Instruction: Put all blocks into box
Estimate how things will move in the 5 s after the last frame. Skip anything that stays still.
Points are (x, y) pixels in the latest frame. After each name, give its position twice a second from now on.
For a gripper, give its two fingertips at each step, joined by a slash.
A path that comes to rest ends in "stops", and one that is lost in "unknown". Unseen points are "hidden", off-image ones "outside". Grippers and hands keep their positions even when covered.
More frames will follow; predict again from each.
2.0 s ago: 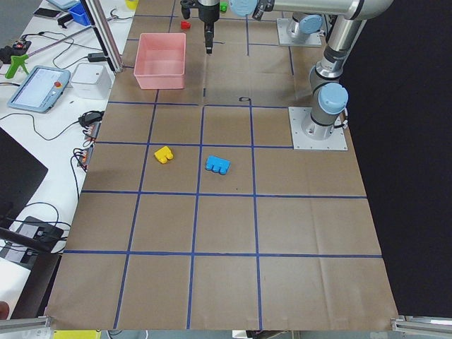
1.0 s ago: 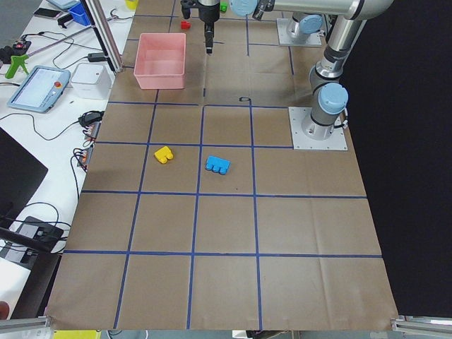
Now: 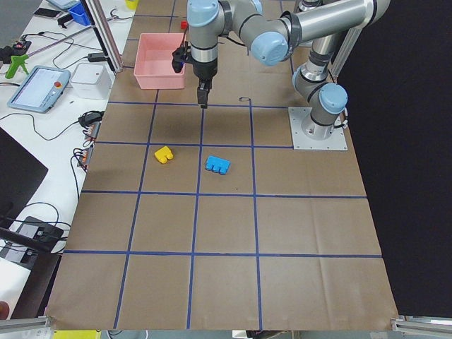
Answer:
blue block: (218, 165) (218, 165) (218, 165) (218, 165) (218, 165) (218, 165) (218, 165) (214, 162) (207, 155) (199, 148) (181, 114)
robot's left gripper: (204, 104)/(208, 87) (209, 131)/(215, 112) (207, 144)/(214, 126) (206, 157)/(213, 140) (206, 166)/(213, 148) (210, 169)/(217, 153) (212, 170)/(219, 155) (212, 169)/(217, 158) (206, 169)/(211, 158) (188, 147)/(193, 135) (174, 113)/(178, 101)
robot's right gripper: outside outside outside outside outside (223, 5)/outside (225, 9)/(226, 1) stops

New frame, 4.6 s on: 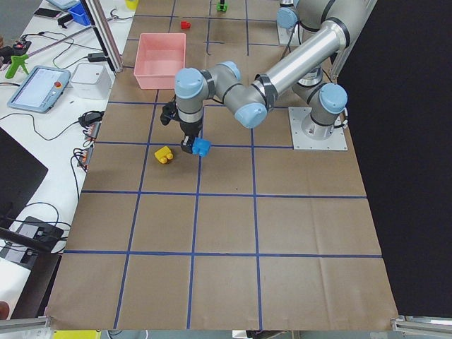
blue block: (198, 146) (176, 106) (154, 65) (147, 56) (152, 60) (157, 68) (161, 73) (161, 73) (161, 73) (161, 73) hidden
robot's left gripper: (184, 139)/(189, 126) (171, 106)/(174, 94) (150, 73)/(152, 63) (142, 61)/(144, 52) (151, 66)/(152, 58) (155, 68)/(155, 57) (142, 58)/(142, 45) (142, 78)/(143, 62) (149, 108)/(149, 91) (153, 127)/(147, 109) (154, 137)/(142, 122)
robot's right gripper: (223, 9)/(223, 2) (223, 10)/(224, 5) (221, 4)/outside outside outside outside outside (165, 29)/(157, 25) (163, 45)/(155, 40) (166, 33)/(157, 26) (176, 8)/outside

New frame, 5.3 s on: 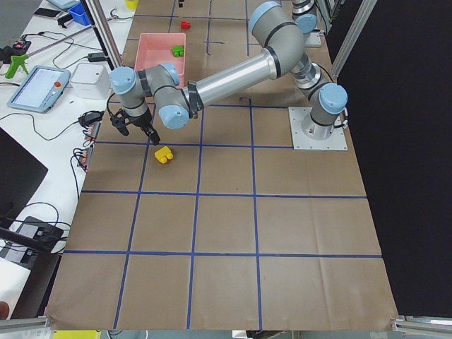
yellow block: (164, 154) (164, 154) (164, 154) (158, 144) (151, 134) (146, 121) (146, 99) (147, 76) (146, 66) (144, 69) (144, 70)
robot's left gripper: (157, 145)/(145, 131) (165, 157)/(154, 144) (171, 160)/(160, 148) (169, 160)/(162, 151) (161, 154)/(154, 145) (149, 123)/(146, 112) (146, 83)/(146, 73) (145, 67)/(147, 59) (146, 68)/(149, 59) (144, 56)/(148, 44) (153, 55)/(157, 42)
robot's right gripper: (182, 9)/outside (186, 23)/(185, 13) (186, 28)/(186, 19) (184, 28)/(185, 20) (185, 29)/(185, 23) (185, 27)/(185, 23) (187, 16)/(186, 13) (186, 2)/outside outside outside (170, 21)/(167, 19)

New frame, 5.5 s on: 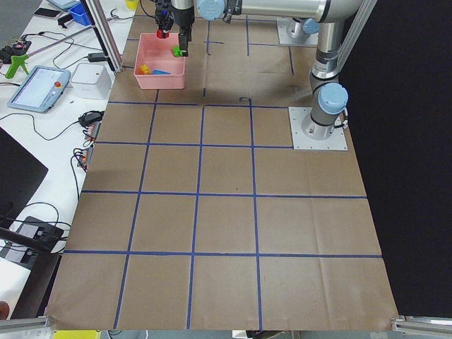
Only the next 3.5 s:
red block: (162, 33) (168, 46) (174, 60) (178, 69) stops
robot's left gripper: (187, 56)/(190, 42) (203, 54)/(206, 40) stops
robot's right gripper: (164, 38)/(161, 36) (169, 39)/(161, 33) (174, 36)/(166, 30) (190, 9)/(183, 3) outside outside stops

